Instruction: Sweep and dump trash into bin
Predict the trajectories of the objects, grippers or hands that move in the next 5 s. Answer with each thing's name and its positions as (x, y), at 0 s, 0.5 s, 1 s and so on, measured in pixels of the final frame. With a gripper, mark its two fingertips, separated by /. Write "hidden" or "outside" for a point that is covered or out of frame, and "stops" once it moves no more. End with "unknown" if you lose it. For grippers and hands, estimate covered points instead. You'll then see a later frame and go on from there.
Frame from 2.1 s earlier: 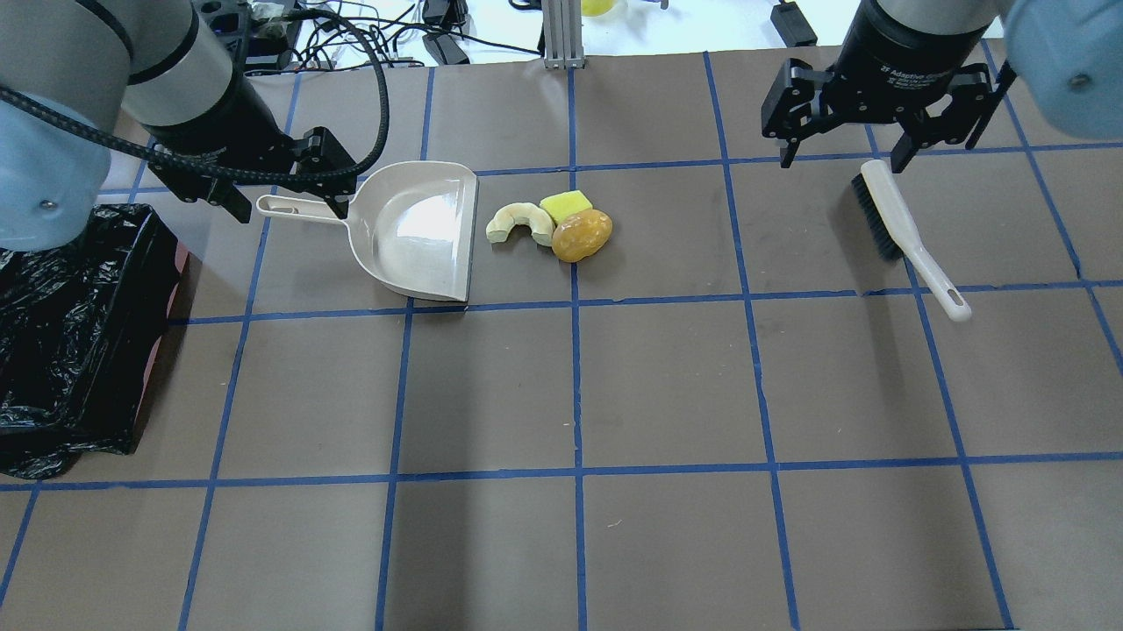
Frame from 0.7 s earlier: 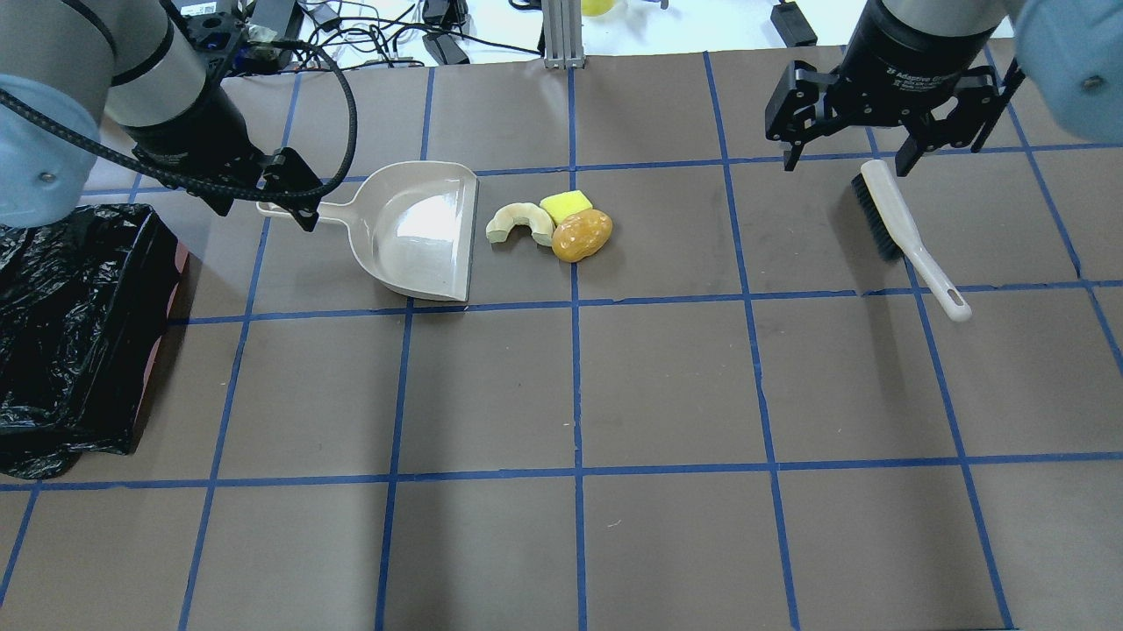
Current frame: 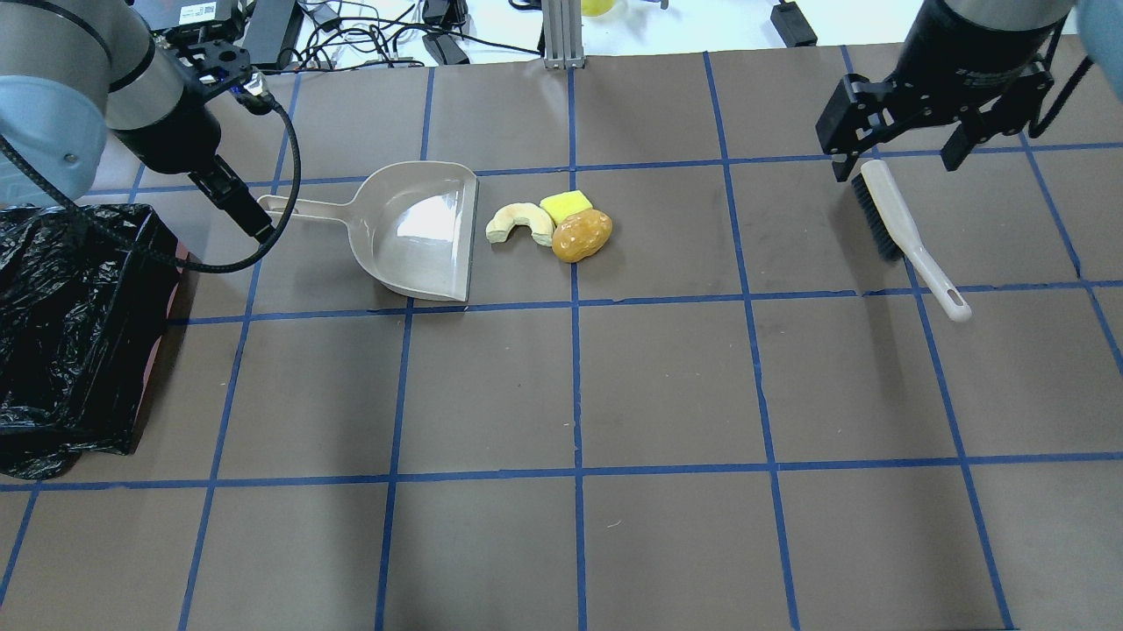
white brush with black bristles: (902, 231) (902, 231) (902, 231) (902, 231) (902, 231) (902, 231) (902, 231) (902, 231) (902, 231) (901, 230) (887, 214)
robot's left gripper: (227, 193)/(271, 236) (277, 190)/(285, 244) (308, 183)/(298, 237) (316, 197)/(305, 249) (315, 201)/(307, 242) (312, 208)/(309, 227) (305, 207)/(301, 226) (308, 207)/(304, 225) (319, 204)/(315, 222) stops
robot's right gripper: (839, 174)/(939, 165) (911, 174)/(1004, 152) (971, 210)/(1053, 185) (968, 244)/(1041, 224) (941, 264)/(1006, 248) (922, 278)/(982, 264) (916, 287)/(972, 274) (918, 294)/(964, 284) (925, 294)/(952, 288) (928, 291)/(945, 288) (921, 272)/(938, 269)

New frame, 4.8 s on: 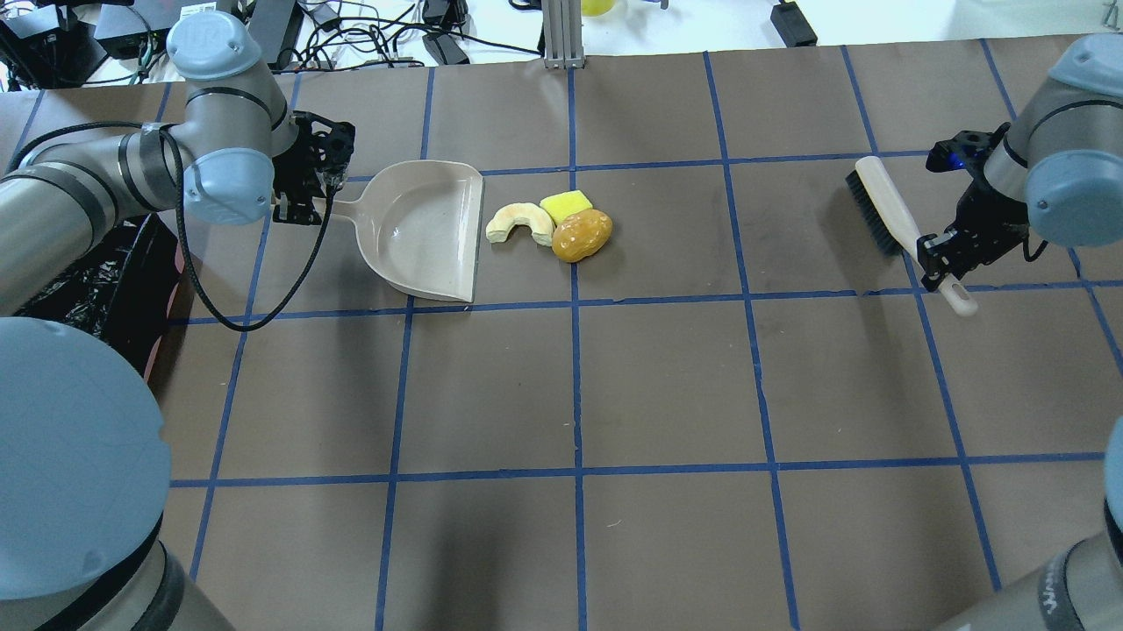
white brush with black bristles: (900, 228) (848, 195) (744, 207) (705, 218) (634, 235) (597, 235) (558, 233) (509, 243) (474, 252) (468, 248) (461, 244)
pale curved croissant: (519, 221) (519, 221) (519, 221) (519, 221) (519, 221) (512, 220) (494, 215) (451, 209) (416, 214) (410, 214) (403, 214)
yellow sponge: (565, 207) (565, 207) (565, 207) (565, 207) (564, 206) (554, 202) (537, 198) hidden hidden hidden hidden
orange-brown potato: (581, 235) (581, 235) (581, 235) (581, 235) (579, 235) (562, 234) hidden hidden hidden hidden (425, 259)
robot's right gripper: (928, 285)/(945, 282) (862, 248)/(880, 247) (739, 261)/(758, 262) (662, 279)/(680, 279) (629, 286)/(647, 287) (596, 286)/(613, 288) (546, 282)/(564, 284) (496, 292)/(514, 295) (457, 299)/(474, 303) (413, 313)/(430, 318) (422, 299)/(440, 304)

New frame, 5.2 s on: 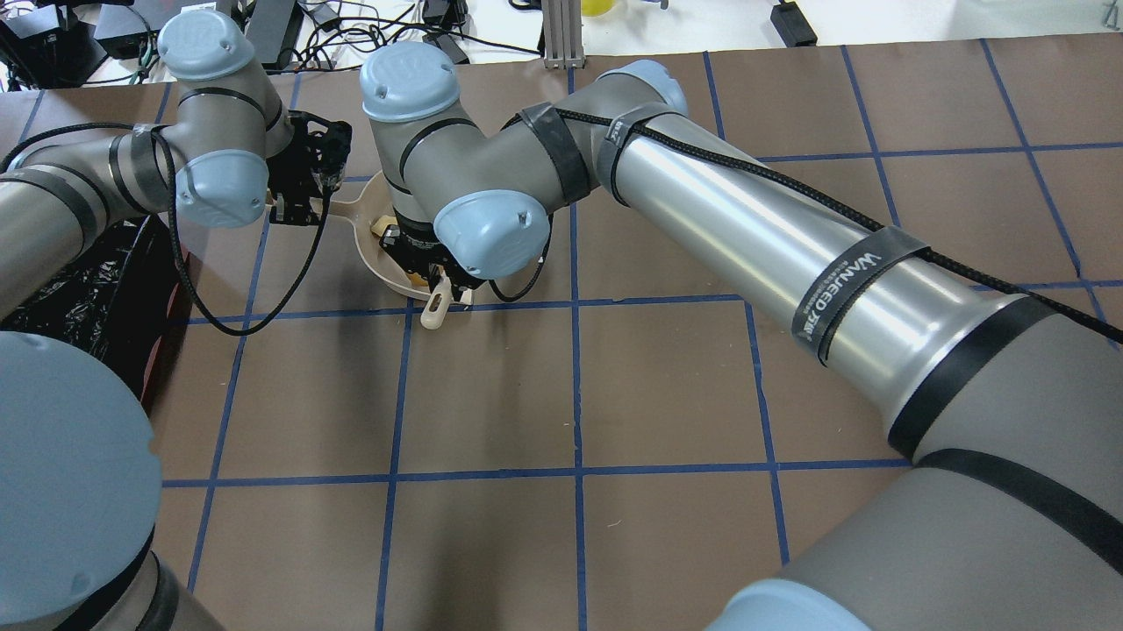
beige dustpan: (407, 228) (405, 222) (350, 200) (240, 191) (111, 202) hidden hidden hidden (5, 151) (43, 101) (158, 79)
white brush with black bristles: (458, 242) (532, 206) (667, 167) (763, 161) (816, 175) (853, 189) (876, 203) (891, 215) stops
pale curved croissant: (400, 214) (402, 207) (348, 188) (236, 182) (104, 191) (48, 218) (45, 257) (61, 281) (106, 279) stops
yellow sponge: hidden (447, 203) (392, 185) (283, 176) (155, 186) (83, 221) (50, 274) (32, 314) (39, 335) stops
orange-brown potato: (425, 259) (424, 250) (365, 225) (248, 217) (112, 230) (49, 267) (41, 323) (48, 353) (82, 340) (97, 337) (98, 337)
robot's left gripper: (319, 206)/(315, 224) (319, 204)/(315, 223) (269, 192)/(265, 211) (98, 182)/(92, 202) outside outside outside outside outside outside (108, 17)/(98, 39)
robot's right gripper: (440, 291)/(458, 296) (512, 270)/(532, 273) (672, 219)/(693, 220) (778, 222)/(798, 222) (847, 242)/(867, 241) (905, 259)/(924, 259) (908, 266)/(927, 266) (902, 272)/(920, 272) (901, 272)/(921, 272) (897, 242)/(959, 241) (898, 197)/(979, 195)

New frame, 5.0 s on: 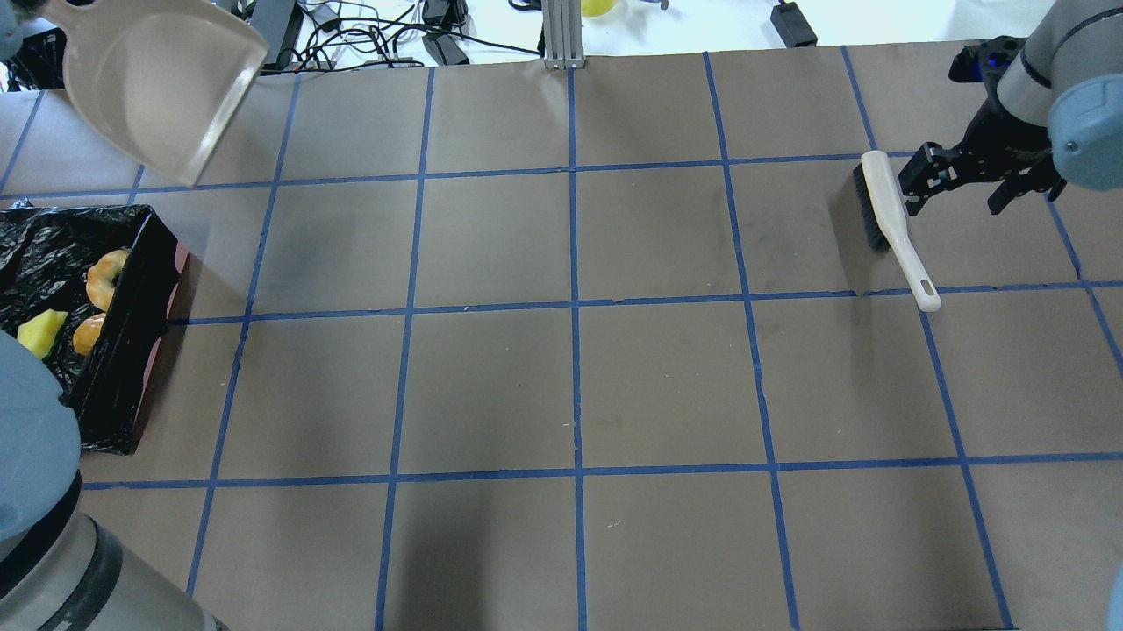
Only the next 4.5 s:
beige dustpan: (151, 77) (277, 113) (379, 191) (403, 210) stops
robot's left gripper: (98, 11)/(87, 33) (247, 113)/(242, 134) (307, 181)/(303, 199) (315, 197)/(311, 214) (314, 203)/(311, 220) (320, 179)/(316, 222) (298, 126)/(307, 185) (237, 148)/(274, 205) (203, 209)/(281, 232) (200, 230)/(291, 218)
robot's right gripper: (902, 198)/(982, 197) (843, 176)/(934, 169) (809, 194)/(905, 187) (795, 207)/(892, 198) stops

